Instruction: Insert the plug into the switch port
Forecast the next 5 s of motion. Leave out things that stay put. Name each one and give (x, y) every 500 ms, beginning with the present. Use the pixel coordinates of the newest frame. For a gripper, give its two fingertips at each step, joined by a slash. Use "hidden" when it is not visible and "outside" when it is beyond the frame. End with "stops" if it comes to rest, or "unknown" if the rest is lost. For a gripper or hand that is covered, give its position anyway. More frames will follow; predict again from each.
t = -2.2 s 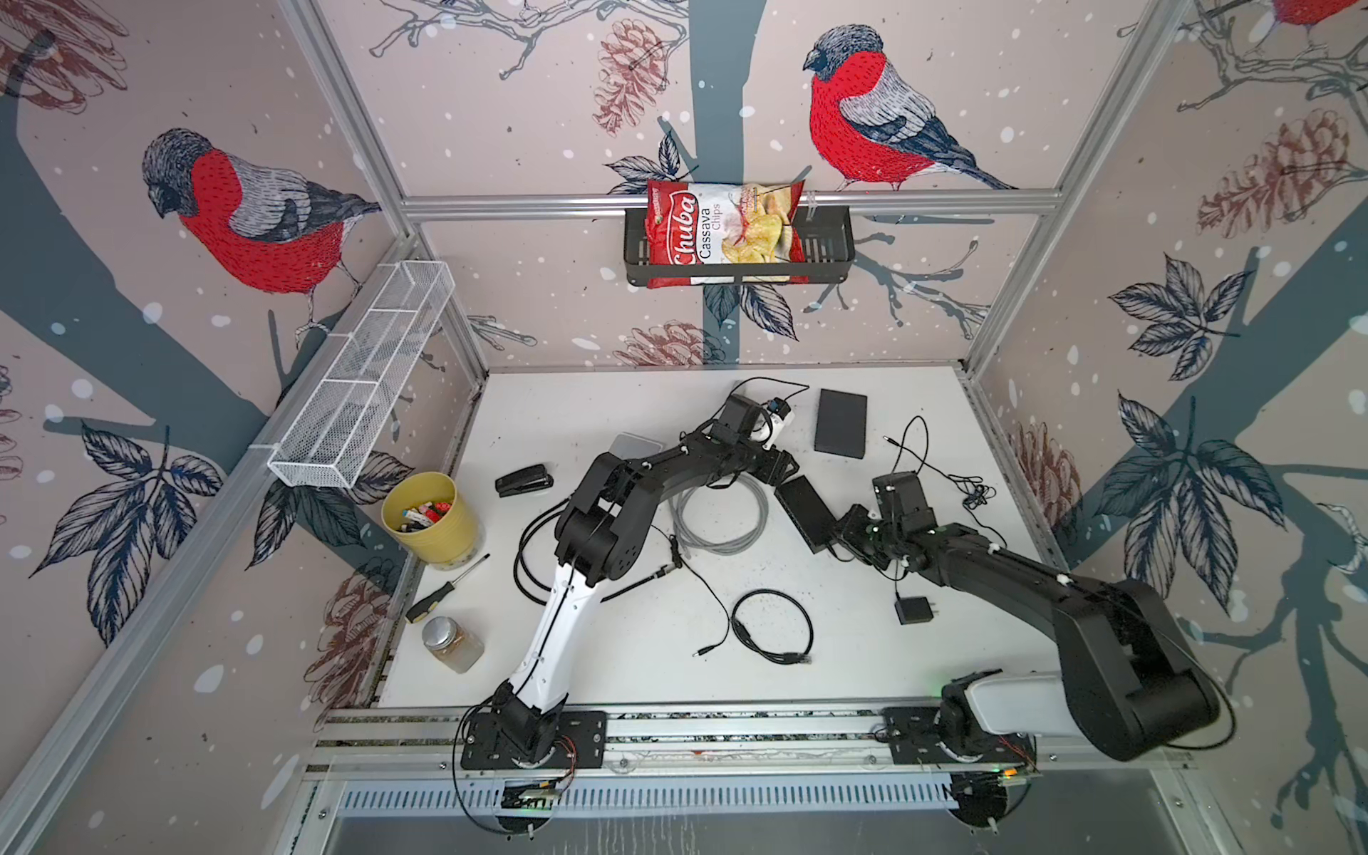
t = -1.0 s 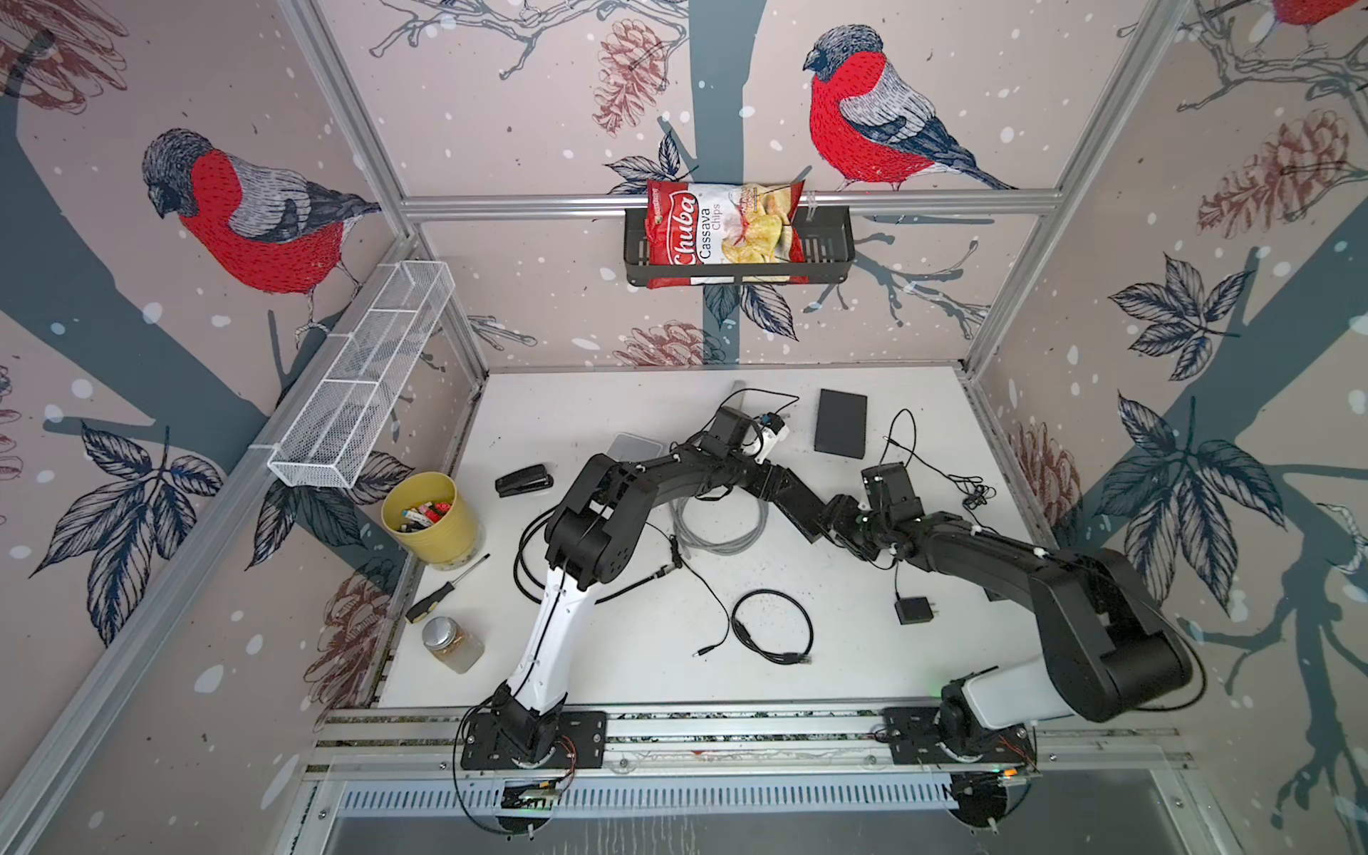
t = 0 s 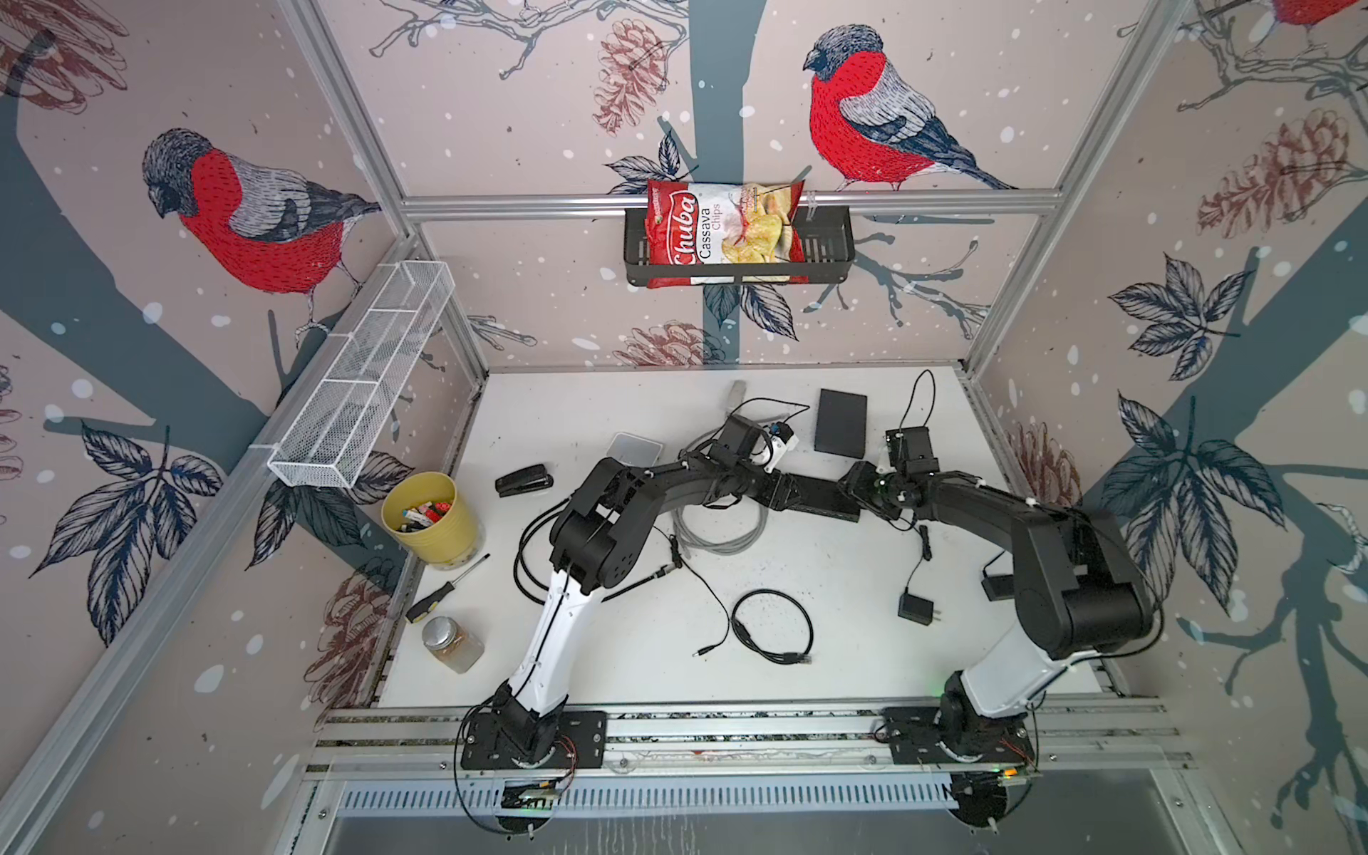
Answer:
coiled black cable with plug: (772, 626) (772, 626) (772, 626) (770, 625) (761, 618) (752, 611) (772, 577) (779, 574) (782, 574) (787, 580) (789, 587)
robot's left gripper: (788, 488)/(806, 497) (785, 479)/(805, 489) (748, 482)/(769, 491) (781, 587)/(793, 602) (776, 643)/(789, 670) (780, 610)/(786, 619) (807, 565)/(812, 568) (799, 551)/(807, 555) (772, 533)/(787, 541) (764, 536)/(780, 544) (781, 552)/(800, 571)
robot's right gripper: (838, 484)/(859, 497) (852, 483)/(875, 498) (847, 484)/(870, 494) (864, 487)/(887, 499) (876, 496)/(898, 509) (878, 495)/(900, 508) (869, 487)/(889, 500) (824, 499)/(836, 508) (819, 553)/(834, 561) stops

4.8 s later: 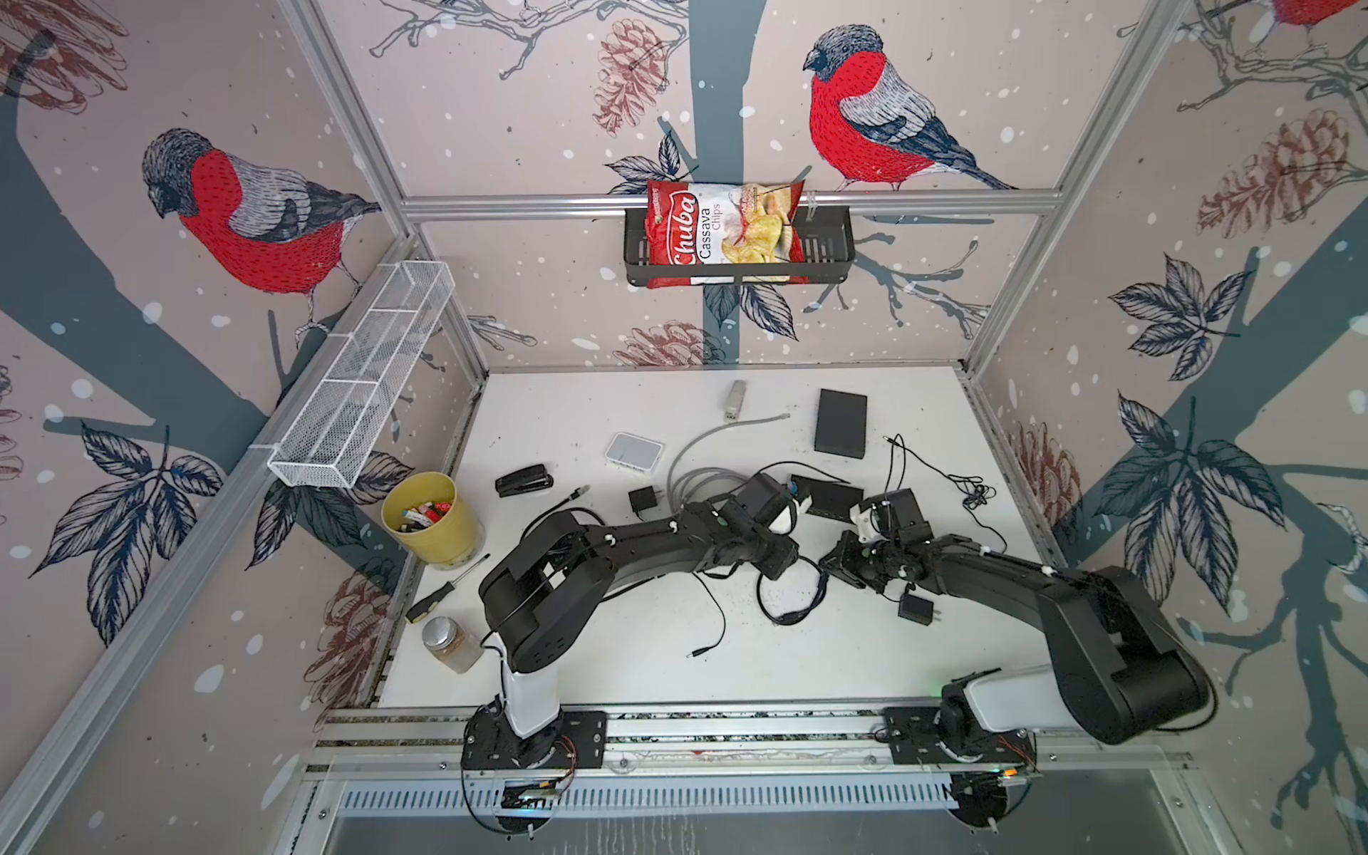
coiled black cable with plug: (793, 590) (784, 582) (778, 576) (778, 573) (776, 569) stops
robot's left gripper: (777, 544)/(795, 557) (799, 557)/(820, 581) (806, 553)/(828, 577) (814, 547)/(829, 563) (810, 549)/(814, 554) (804, 552)/(807, 556) (804, 554)/(808, 559) (805, 555)/(809, 560) (802, 556)/(806, 560) (805, 558)/(808, 563) (792, 558)/(807, 575)
robot's right gripper: (820, 564)/(824, 567) (829, 555)/(832, 558) (824, 547)/(827, 550) (825, 546)/(828, 549) (822, 539)/(828, 546) (825, 524)/(835, 534) (814, 542)/(821, 549) stops

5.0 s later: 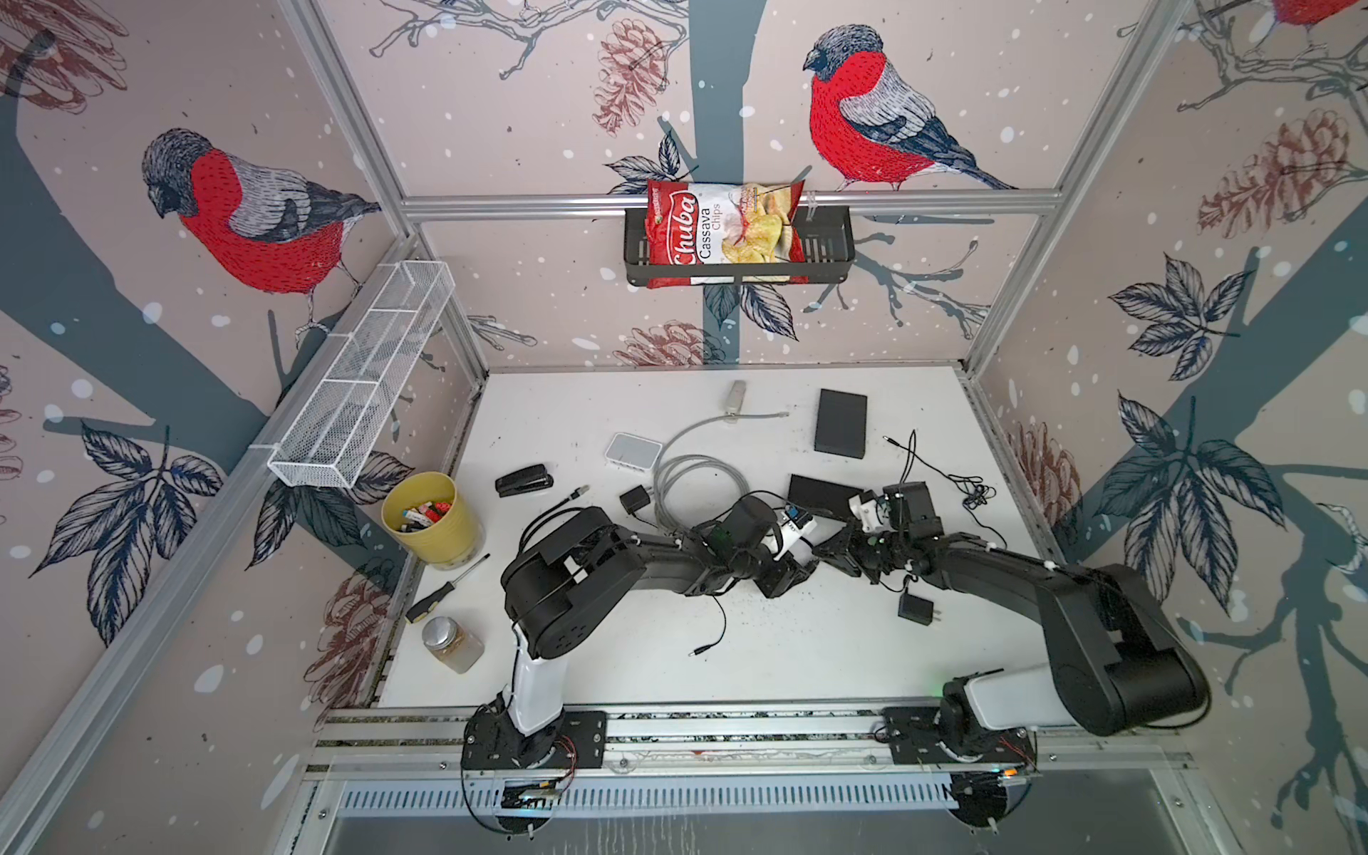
coiled black cable with plug: (776, 558) (778, 558) (779, 557) (780, 556) (780, 556) (773, 547) (765, 543) (769, 530) (768, 523) (767, 515) (764, 512)
robot's left gripper: (792, 558)/(807, 575) (800, 564)/(814, 579) (808, 565)/(818, 576) (807, 558)/(815, 568) (809, 564)/(812, 567) (805, 550)/(808, 553) (795, 531)/(799, 535) (781, 524)/(786, 527) (780, 514)/(785, 516) stops
robot's right gripper: (815, 551)/(816, 553) (816, 549)/(818, 550) (815, 547)/(817, 548) (812, 546)/(813, 547) (811, 546)/(812, 547) (812, 531)/(822, 537) (845, 484)/(860, 493) (834, 457)/(851, 461) (808, 467)/(822, 468) (805, 482)/(818, 483) (804, 484)/(816, 485)

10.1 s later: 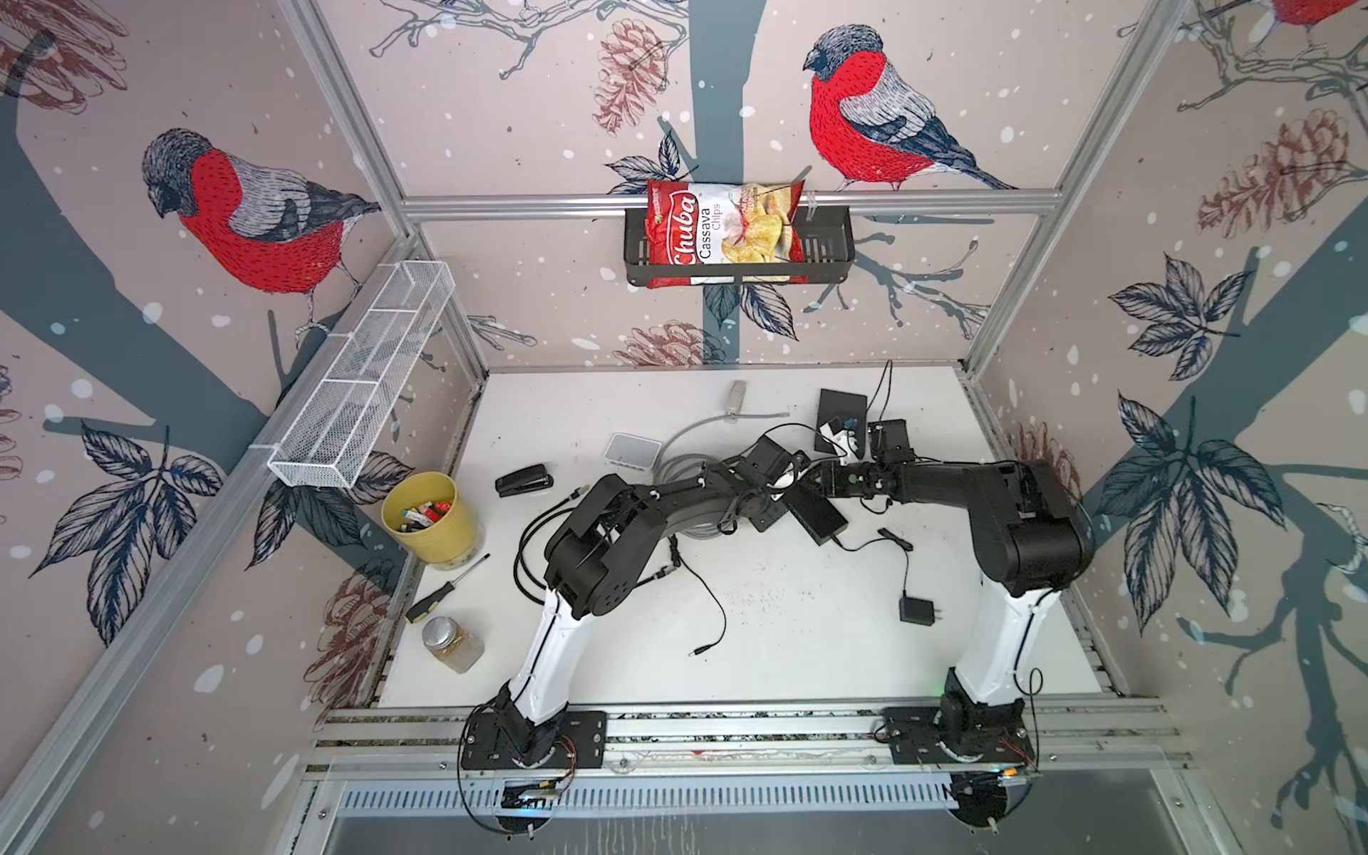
coiled black cable with plug: (752, 504) (737, 492) (746, 485) (744, 503) (745, 524) (753, 526) (756, 526) stops
robot's left gripper: (767, 499)/(770, 503) (773, 494)/(777, 497) (789, 492)/(792, 496) (779, 517)/(782, 521) (776, 528)/(780, 532) (782, 523)/(786, 528) stops

